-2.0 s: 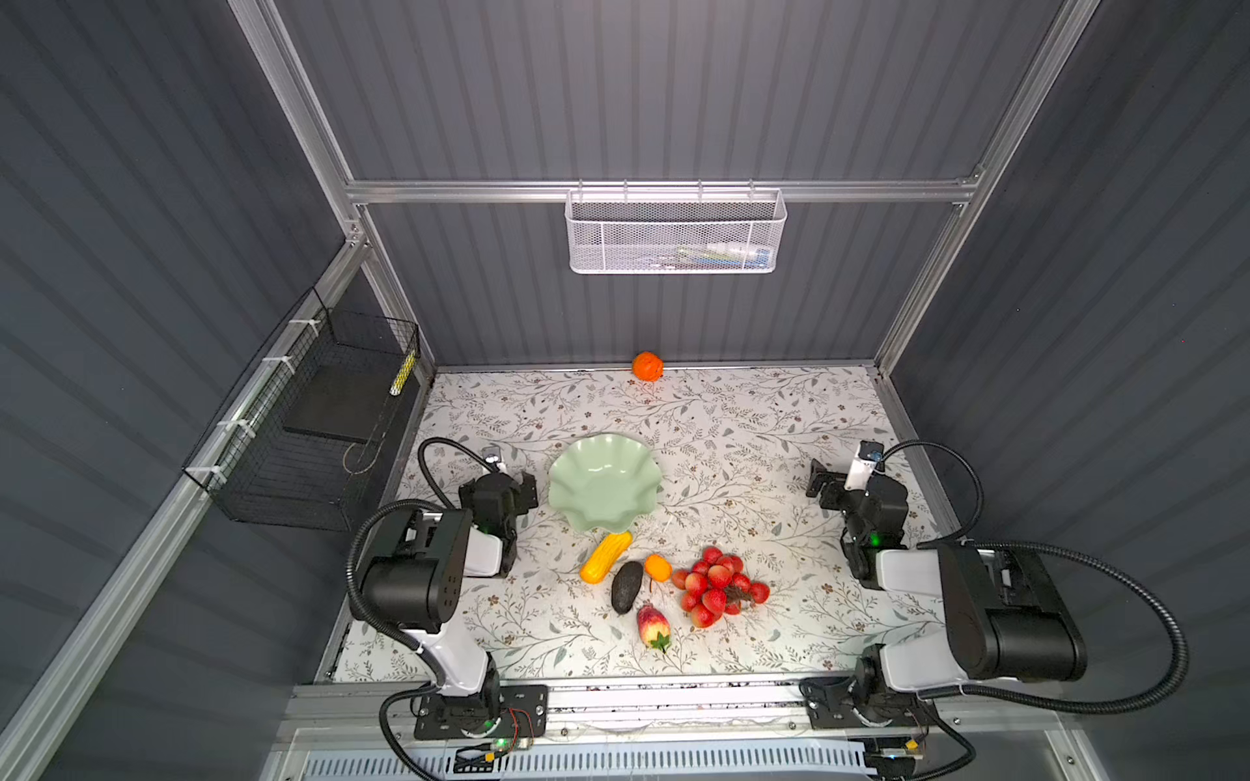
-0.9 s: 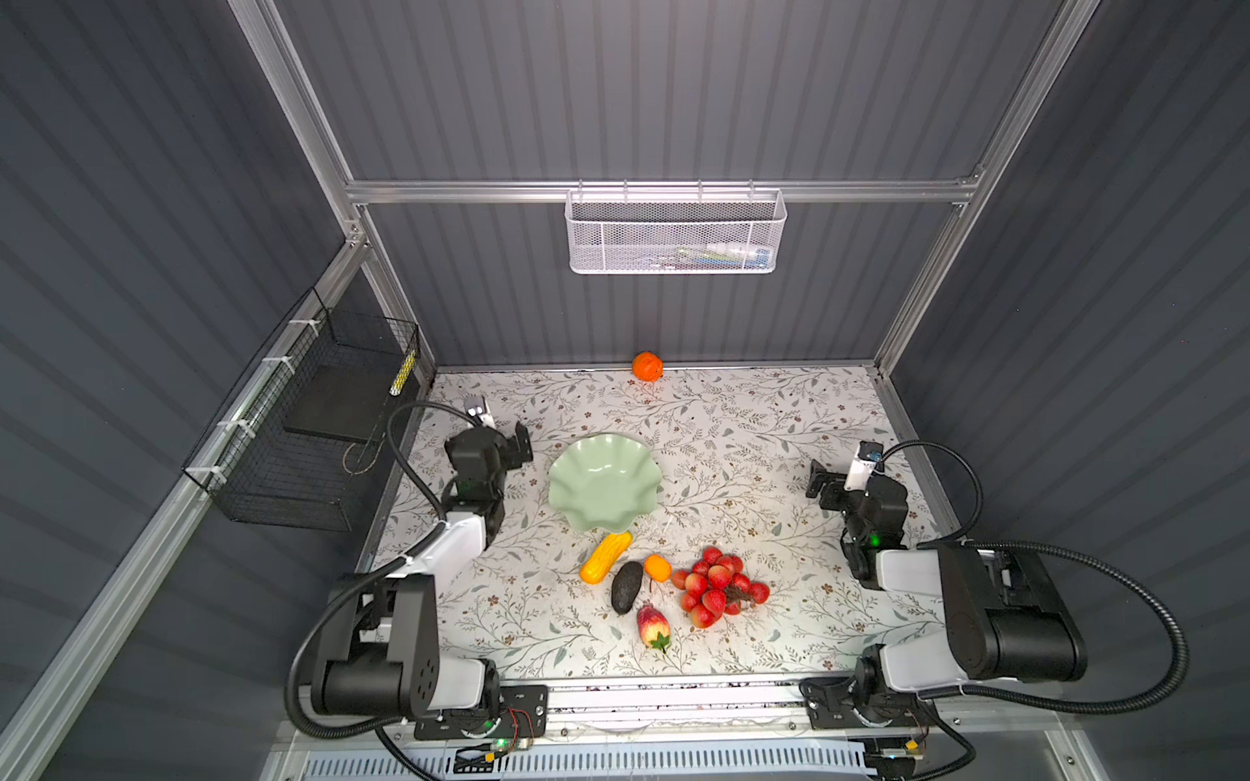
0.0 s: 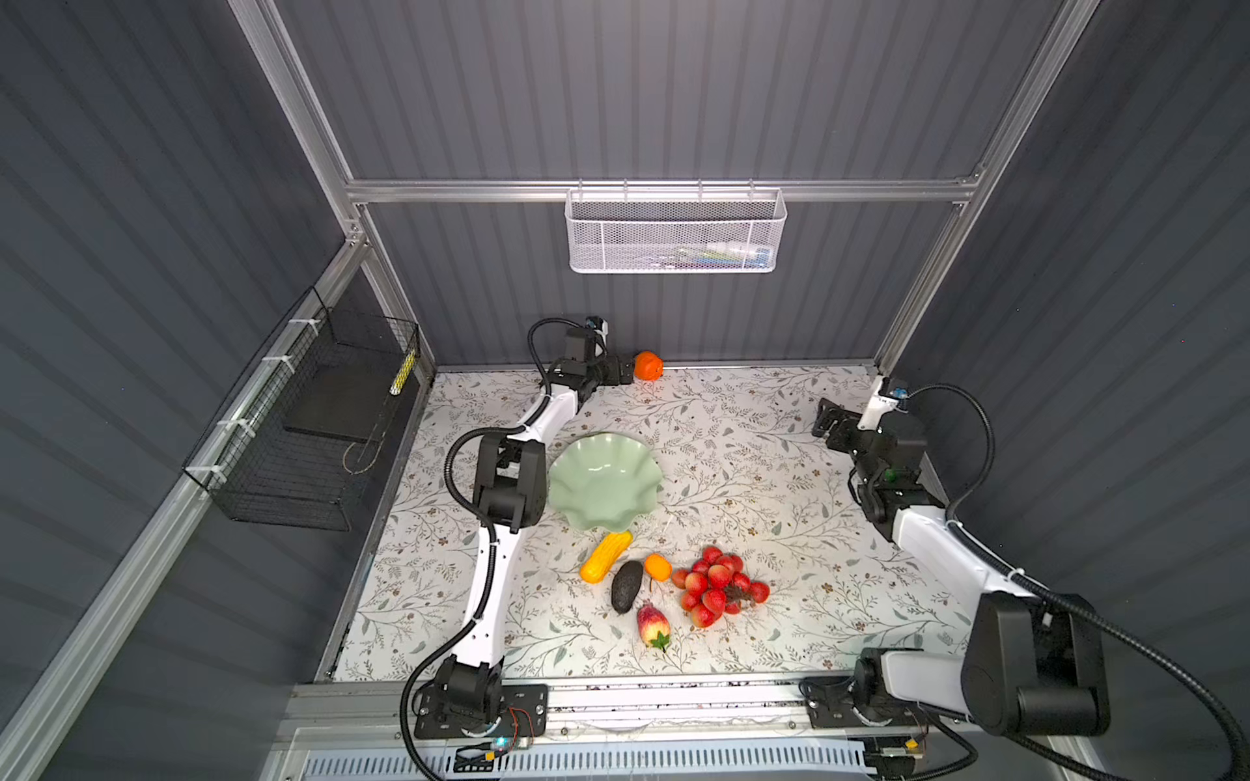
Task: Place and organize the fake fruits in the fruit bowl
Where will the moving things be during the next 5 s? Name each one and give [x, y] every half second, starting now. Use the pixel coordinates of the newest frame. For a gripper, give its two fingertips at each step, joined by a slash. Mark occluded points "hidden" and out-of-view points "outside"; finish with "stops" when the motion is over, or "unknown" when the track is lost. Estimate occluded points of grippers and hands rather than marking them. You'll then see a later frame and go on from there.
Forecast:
large orange: [646, 365] [646, 365] [646, 365] [646, 366] [650, 371] [668, 372] [680, 371] [690, 371] stops
left gripper: [625, 353]/[635, 375] [650, 359]/[660, 379] [653, 357]/[663, 377] [649, 365]/[659, 386] [648, 367]/[657, 388] [660, 349]/[666, 374] [664, 351]/[669, 378] [671, 343]/[674, 371] [671, 335]/[671, 365] [636, 360]/[639, 390] [618, 386]/[622, 417]
right gripper: [814, 432]/[822, 400] [785, 424]/[785, 400] [781, 426]/[777, 404] [781, 426]/[775, 405] [782, 430]/[776, 408] [785, 430]/[777, 406] [766, 410]/[761, 388] [736, 381]/[736, 360] [712, 358]/[716, 336] [700, 364]/[703, 343] [692, 365]/[693, 347]

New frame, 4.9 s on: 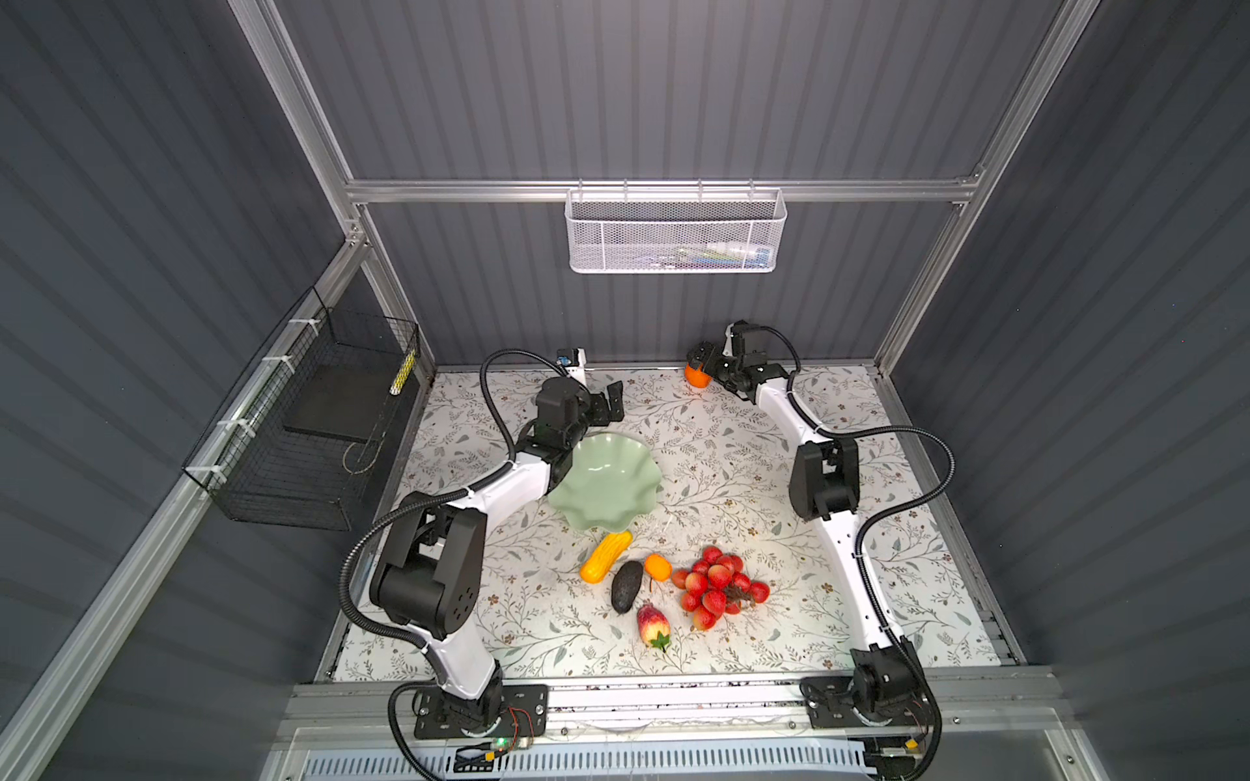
large orange: [697, 371] [697, 371] [688, 371] [691, 371] [688, 372] [673, 376] [661, 379] [658, 381] stops
right gripper: [691, 365]/[691, 348] [695, 363]/[699, 344] [692, 370]/[690, 350] [694, 359]/[699, 340] [699, 373]/[695, 352] [687, 381]/[673, 355] [686, 378]/[665, 349] [699, 361]/[677, 333] [686, 378]/[664, 347] [673, 387]/[650, 352] [688, 382]/[671, 350]

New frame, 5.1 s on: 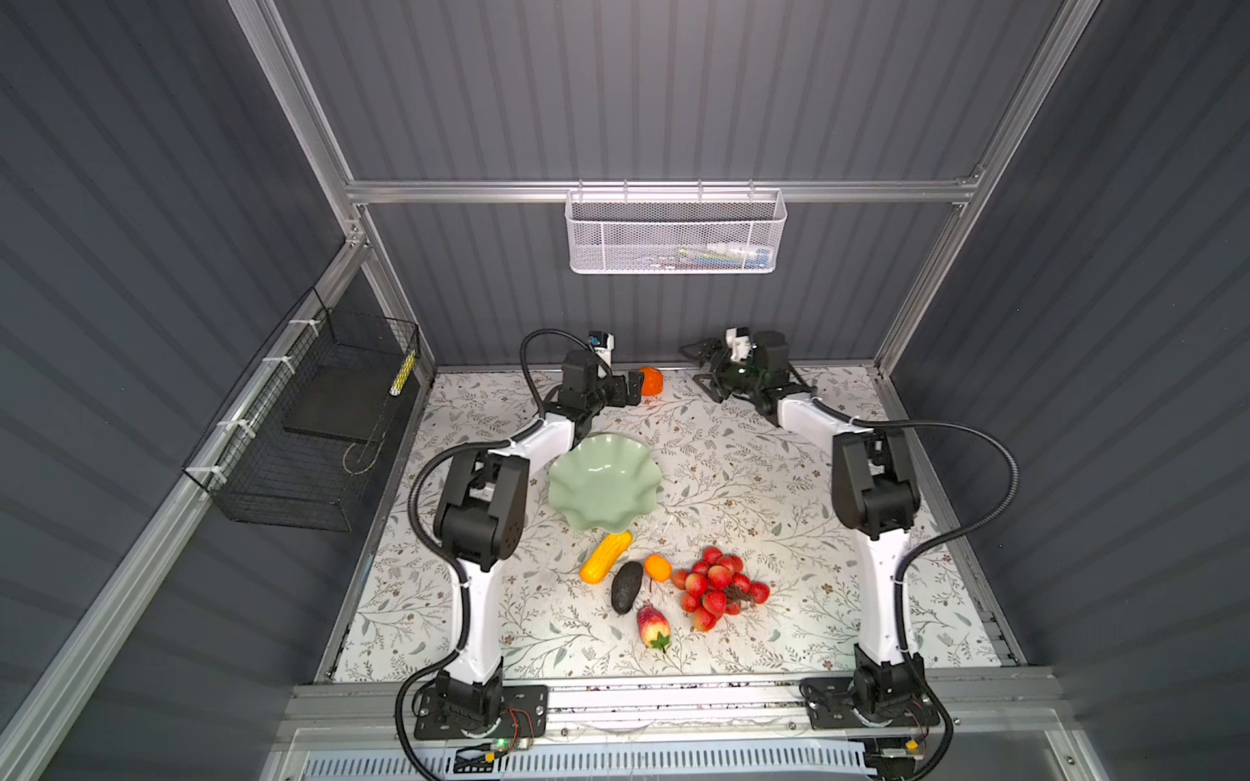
large orange: [650, 381] [650, 381] [650, 381] [652, 383] [646, 357] [615, 461] [619, 474] hidden [598, 490] stops
bunch of red berries: [717, 586] [717, 586] [717, 586] [717, 586] [717, 586] [717, 586] [717, 586] [714, 587] [699, 565] [669, 505] [625, 453]
left gripper: [641, 371]/[641, 400] [654, 375]/[656, 402] [662, 375]/[663, 401] [652, 377]/[654, 404] [646, 351]/[646, 383] [621, 453]/[615, 486] [627, 467]/[620, 501] [629, 458]/[623, 493] [622, 454]/[617, 491] [599, 488]/[593, 528] [586, 519]/[578, 560]
right gripper: [693, 381]/[680, 349] [742, 416]/[730, 383] [758, 424]/[745, 391] [775, 426]/[760, 394] [781, 428]/[760, 404] [744, 504]/[730, 486] [731, 581]/[725, 559] [727, 601]/[728, 575] [714, 579]/[715, 554] [688, 525]/[686, 499] [644, 471]/[641, 447]

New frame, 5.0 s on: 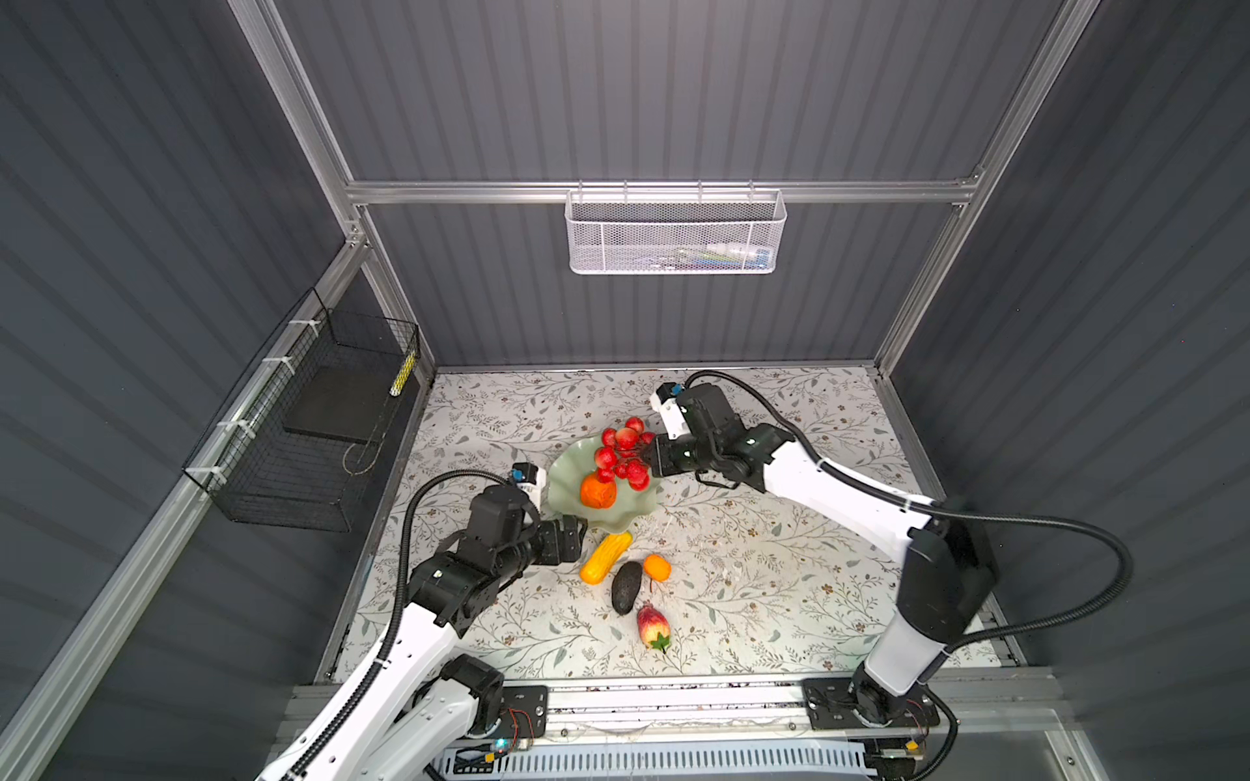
long yellow fruit: [605, 556] [605, 556] [605, 556] [602, 539] [590, 502] [590, 457] hidden [582, 469] stops
small orange fruit: [658, 566] [660, 566] [664, 566] [664, 566] [664, 566] [664, 566] [676, 584] [668, 584] [672, 584] [677, 573] [625, 494]
left gripper: [586, 519]/[578, 560] [597, 534]/[593, 573] [611, 547]/[615, 584] [600, 531]/[607, 568] [580, 496]/[598, 527] [584, 453]/[603, 474] [603, 451]/[619, 482] [584, 447]/[592, 490] [570, 468]/[580, 509] [562, 483]/[574, 524] [580, 517]/[584, 558]
right gripper: [644, 471]/[641, 447] [645, 459]/[636, 435] [682, 449]/[658, 420] [695, 515]/[674, 492] [670, 566]/[656, 547] [660, 570]/[646, 553] [670, 568]/[658, 553] [672, 572]/[656, 555] [680, 580]/[658, 576] [685, 576]/[661, 577] [639, 508]/[623, 490]

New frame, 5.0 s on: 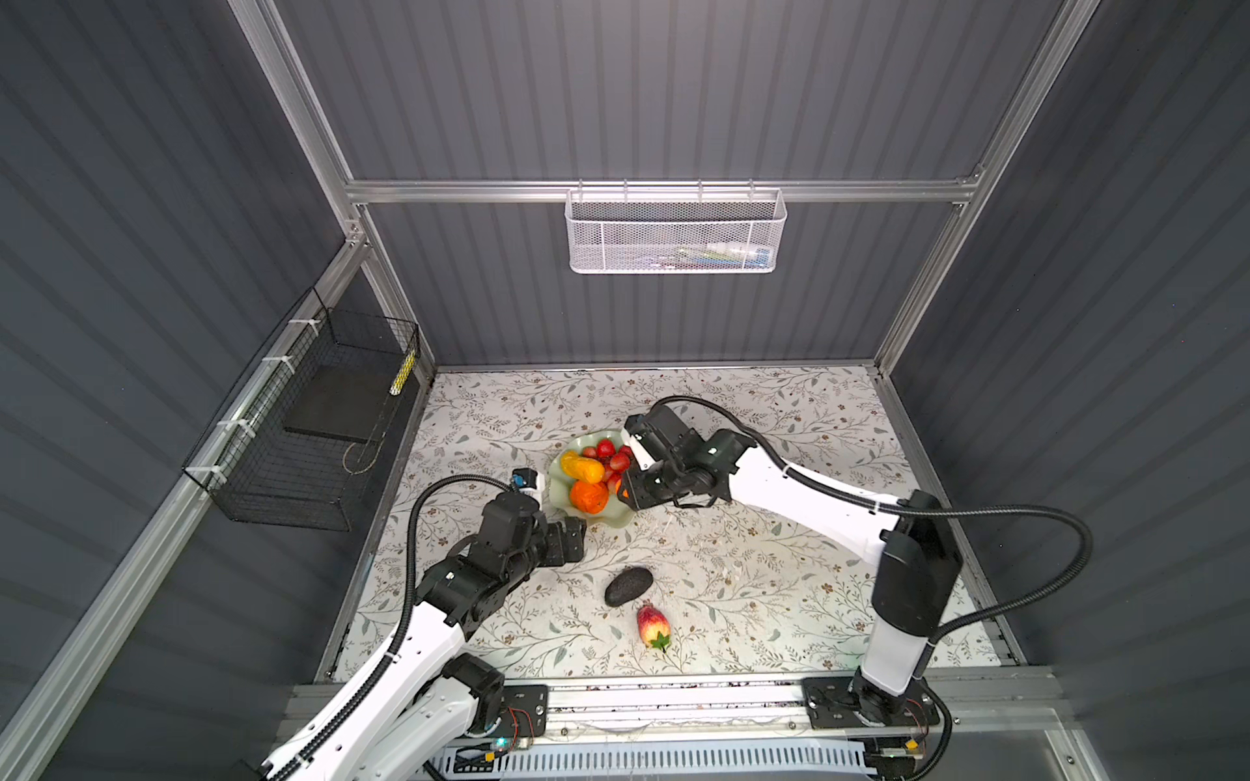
dark avocado: [629, 586] [629, 586] [629, 585] [632, 568] [648, 494] [638, 492] [634, 489] [633, 488] [633, 488] [633, 488] hidden
left gripper: [580, 517]/[584, 558] [605, 548]/[600, 589] [638, 567]/[625, 605] [648, 552]/[634, 590] [665, 477]/[648, 519] [652, 476]/[640, 508] [601, 440]/[620, 450] [544, 435]/[583, 434] [497, 454]/[542, 450] [487, 475]/[535, 471] [475, 482]/[526, 478]
right gripper: [639, 508]/[623, 490] [627, 511]/[609, 499] [660, 483]/[642, 460] [700, 488]/[681, 459] [714, 498]/[694, 469] [718, 538]/[697, 507] [682, 620]/[653, 593] [661, 659]/[628, 634] [662, 644]/[634, 620] [637, 520]/[613, 500] [613, 524]/[589, 503]

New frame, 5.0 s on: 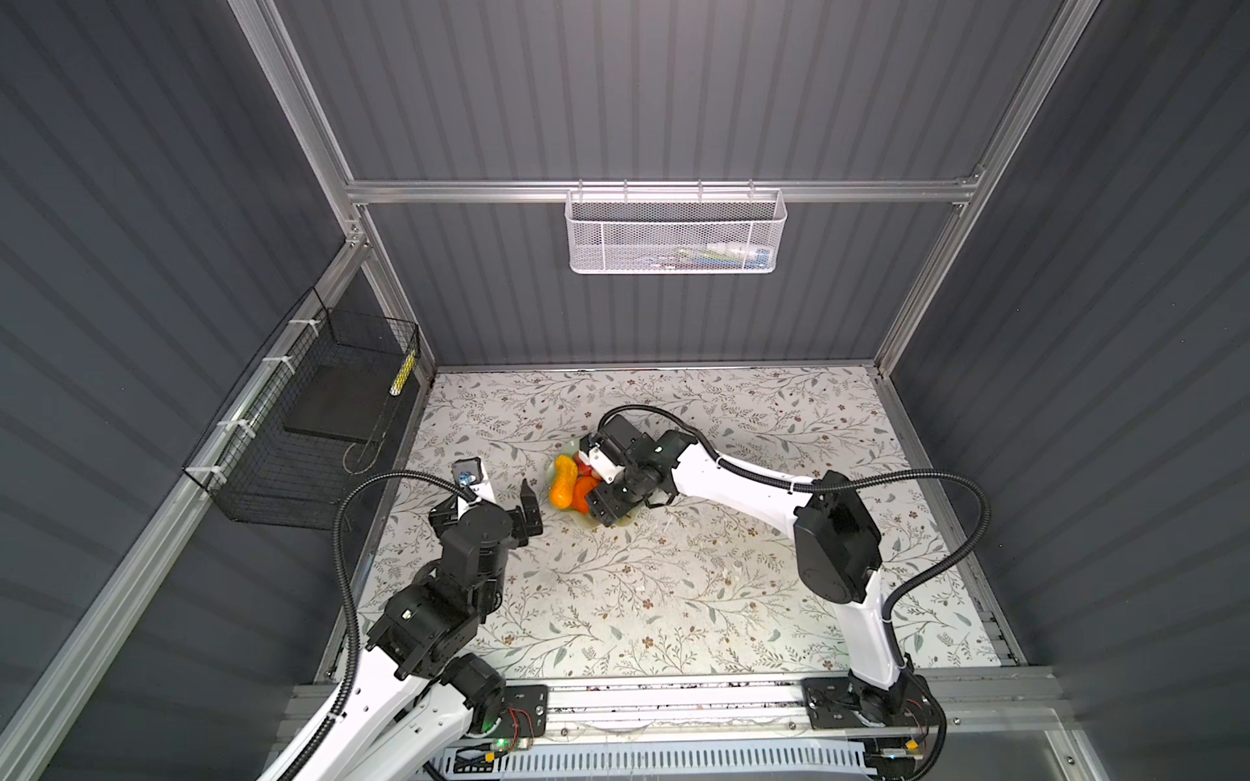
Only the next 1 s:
right gripper: [611, 525]/[588, 504] [679, 519]/[666, 493] [805, 515]/[812, 484]

